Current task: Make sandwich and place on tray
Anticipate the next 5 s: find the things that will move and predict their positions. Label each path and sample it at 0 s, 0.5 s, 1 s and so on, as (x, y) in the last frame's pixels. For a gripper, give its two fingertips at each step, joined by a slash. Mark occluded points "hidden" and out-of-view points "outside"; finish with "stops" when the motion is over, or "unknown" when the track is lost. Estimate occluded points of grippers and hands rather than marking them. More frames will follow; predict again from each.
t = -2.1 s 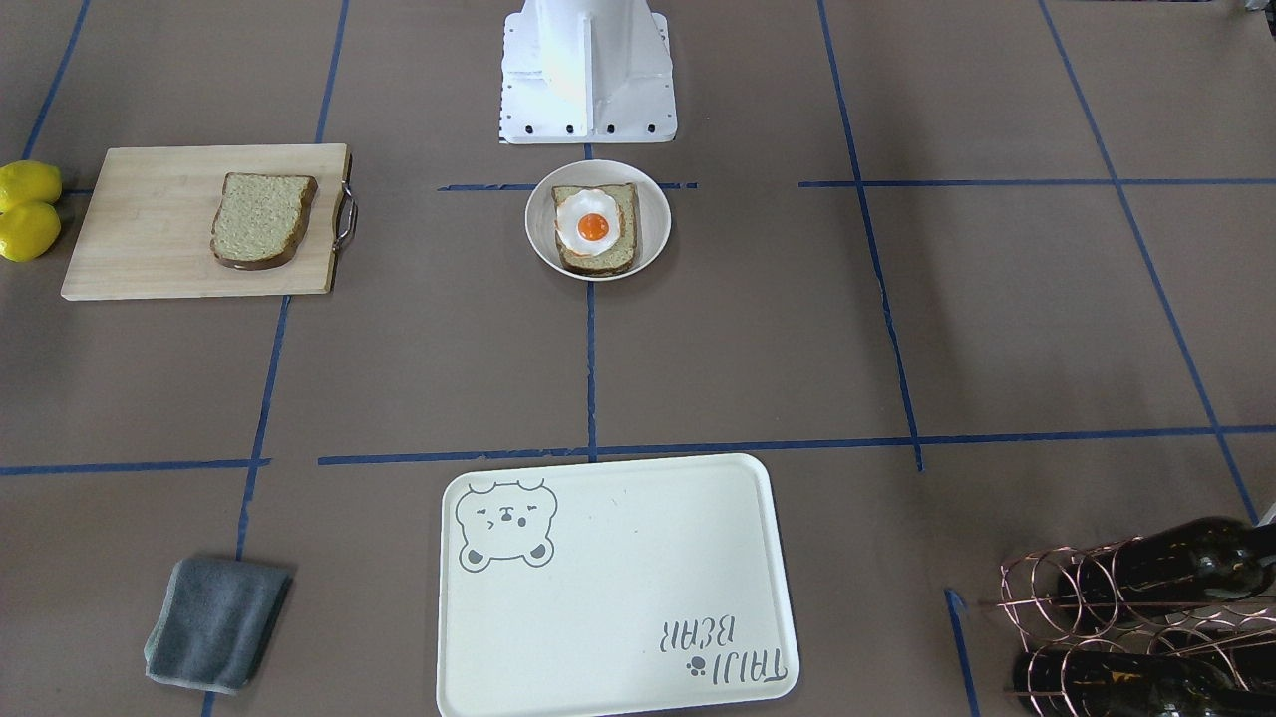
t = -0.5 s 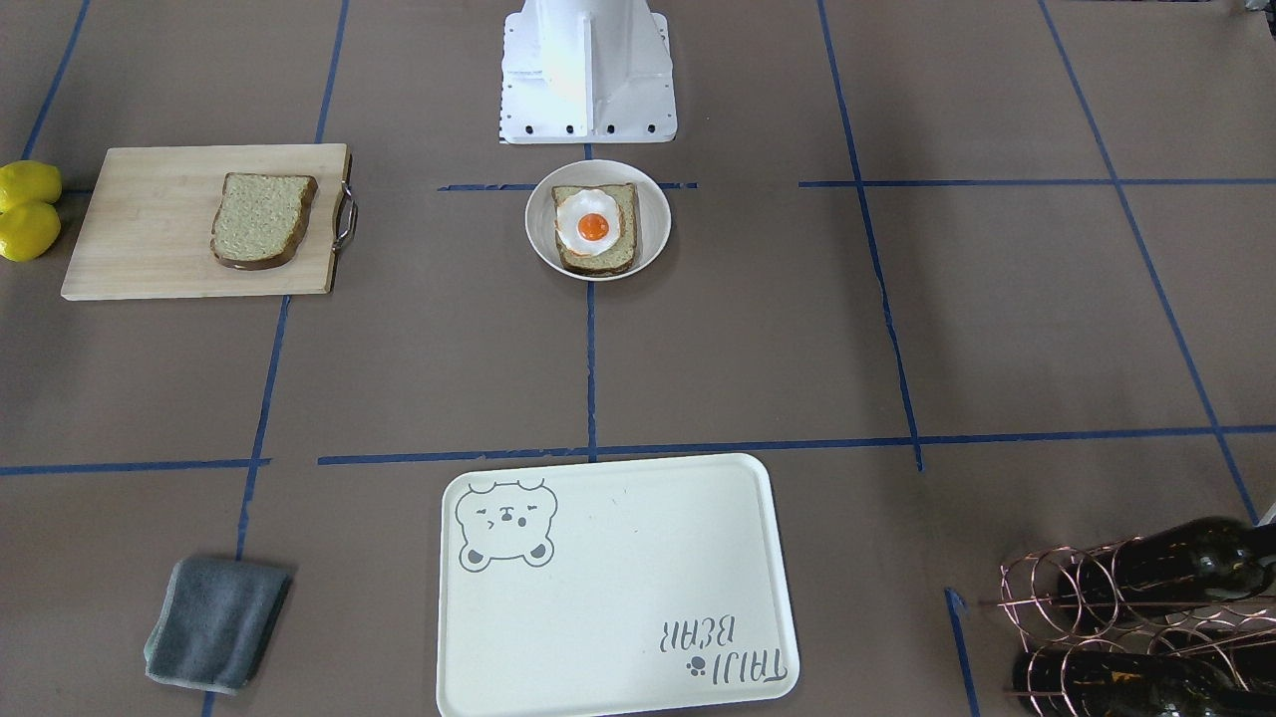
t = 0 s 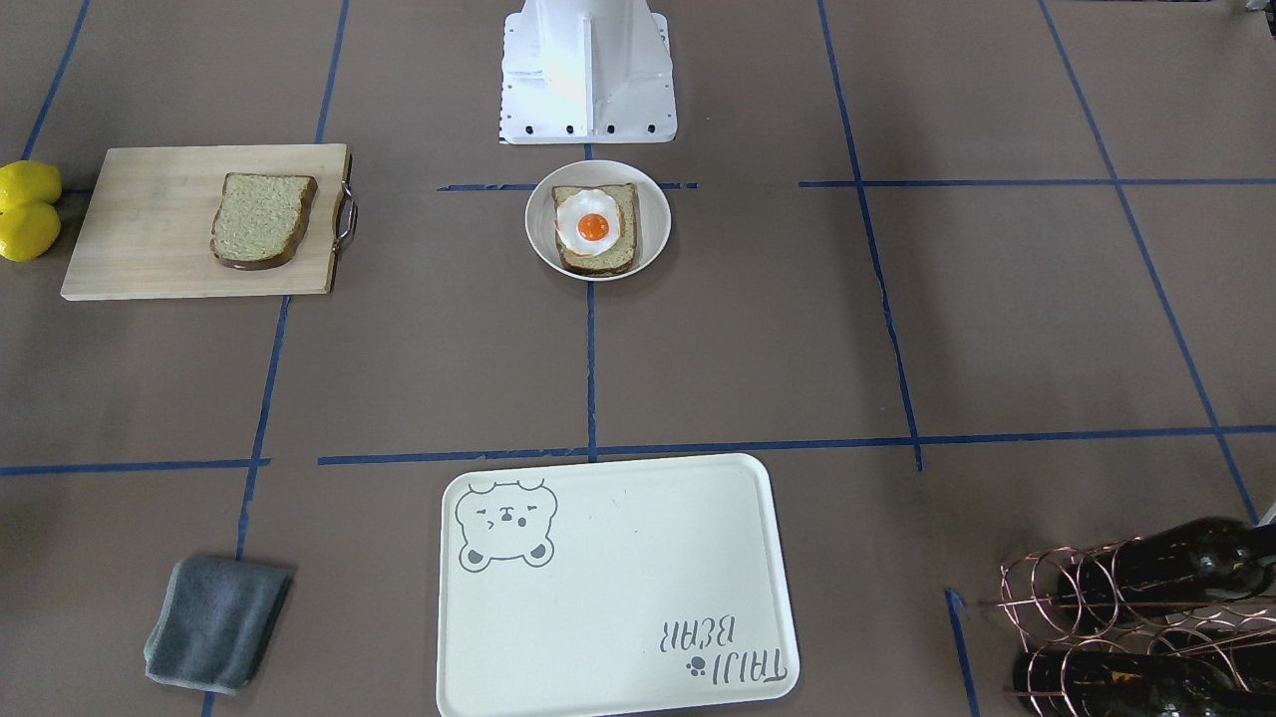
bread slice with dark crust: (261, 219) (261, 219) (261, 219) (261, 219) (261, 219) (261, 219) (261, 219) (262, 219) (270, 218) (278, 218) (297, 217)
robot's right gripper: outside (102, 226)/(38, 256) (202, 204)/(145, 225) (242, 199)/(188, 212) (247, 197)/(206, 205) (249, 190)/(209, 197) (252, 190)/(219, 196) (249, 192)/(221, 197) (239, 195)/(230, 197) (244, 192)/(240, 193) (263, 182)/(260, 183)

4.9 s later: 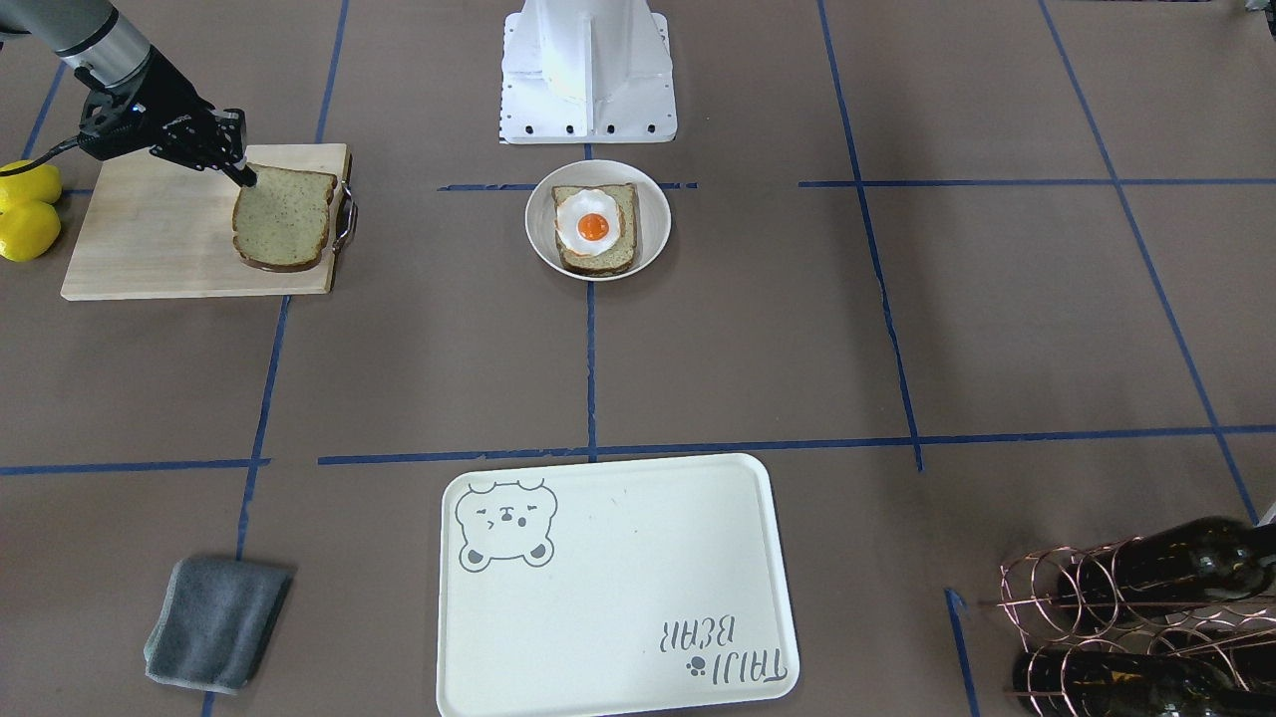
bread slice with dark crust: (285, 217) (382, 216) (475, 215) (525, 213) (576, 212) (596, 211) stops
robot's right gripper: (258, 183)/(256, 184) (329, 180)/(326, 181) (444, 184)/(441, 186) (545, 171)/(542, 173) (560, 181)/(557, 182) (557, 184)/(553, 185) (567, 177)/(528, 196) (493, 230)/(429, 253) (301, 284)/(224, 315) (41, 278)/outside outside

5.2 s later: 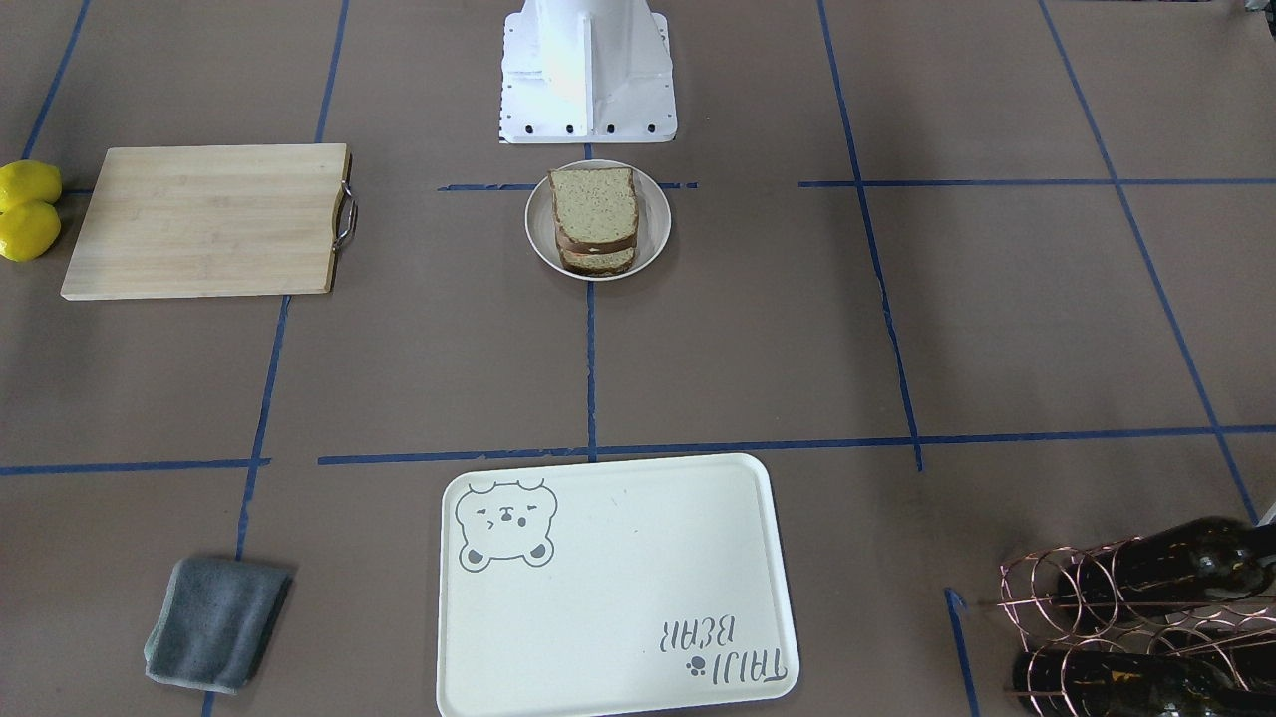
robot's left gripper: outside outside outside (1196, 266)/(1122, 230) (1013, 258)/(949, 231) (878, 246)/(817, 226) (778, 243)/(717, 231) (724, 246)/(668, 238) (695, 232)/(651, 224) (678, 226)/(647, 219) (664, 224)/(653, 221)

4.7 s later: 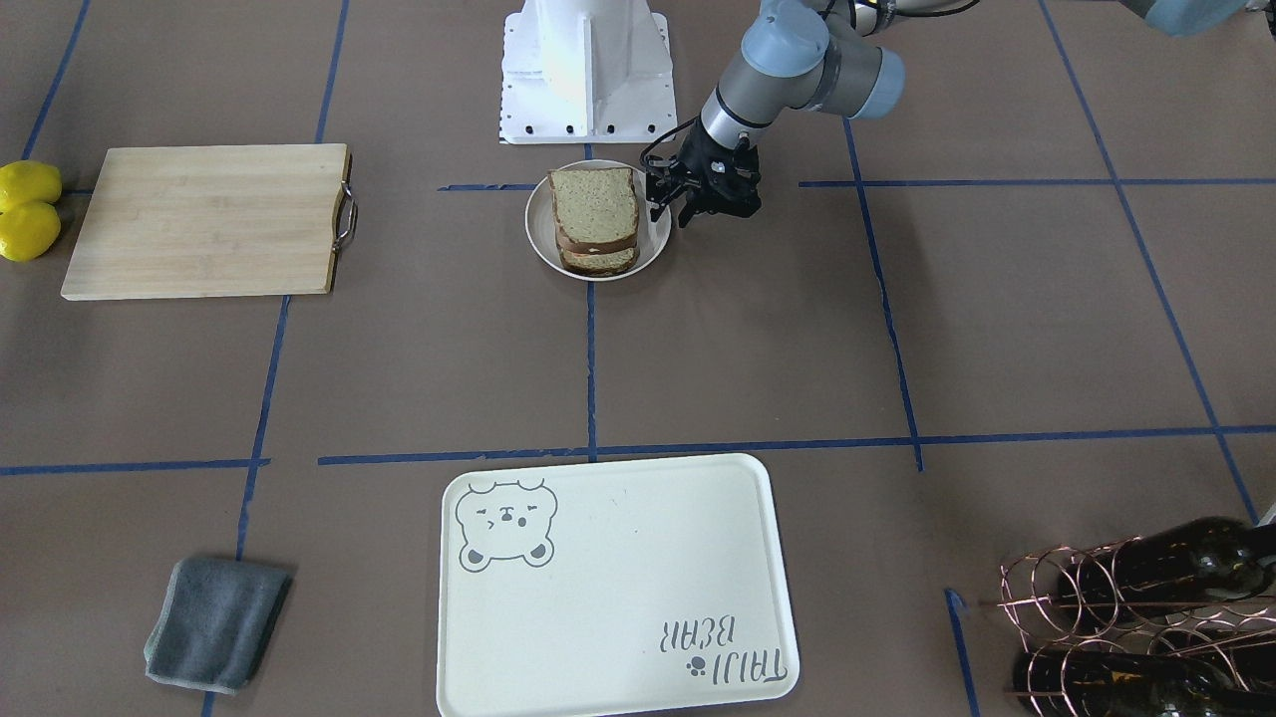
bread slice with dark crust: (594, 209) (592, 206) (590, 204) (588, 203) (580, 240) (566, 325) (553, 409) (576, 465) (602, 519) (616, 551) (618, 558)
round white plate: (598, 219) (596, 217) (594, 215) (592, 215) (586, 253) (576, 339) (566, 425) (591, 481) (617, 536) (630, 569) (630, 576)
bread slice with dark crust: (596, 227) (594, 225) (593, 223) (590, 224) (584, 263) (574, 350) (565, 437) (588, 492) (613, 546) (627, 579) (628, 586)
robot's left gripper: (674, 225)/(648, 219) (661, 223)/(655, 222) (657, 221)/(655, 220) (653, 218)/(650, 218) (669, 235)/(667, 234) (671, 296)/(668, 295) (651, 405)/(648, 405) (672, 485)/(669, 485) (700, 524)/(696, 524) (711, 547)/(705, 548) (727, 553)/(672, 554)

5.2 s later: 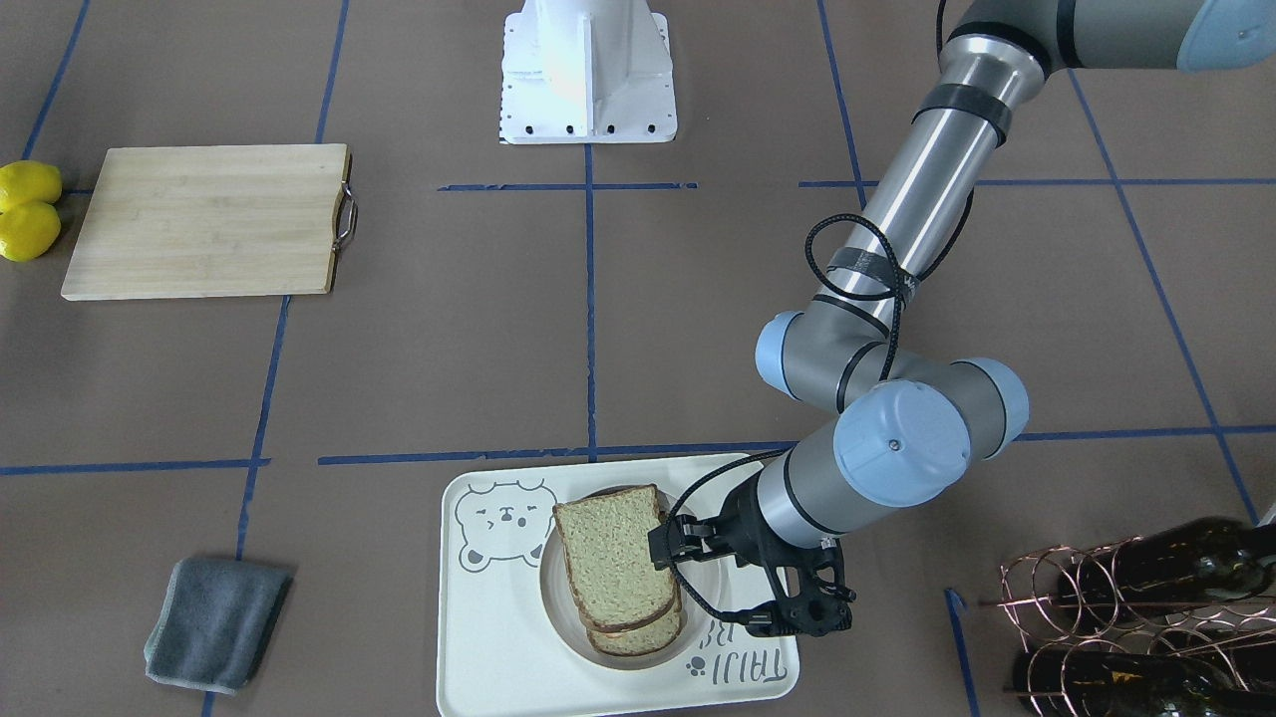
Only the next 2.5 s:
robot's left gripper: (727, 552)/(653, 552) (730, 501)/(653, 493) (838, 408)/(759, 388) (1051, 340)/(964, 313) (1233, 289)/(1144, 264) outside/(1231, 200)

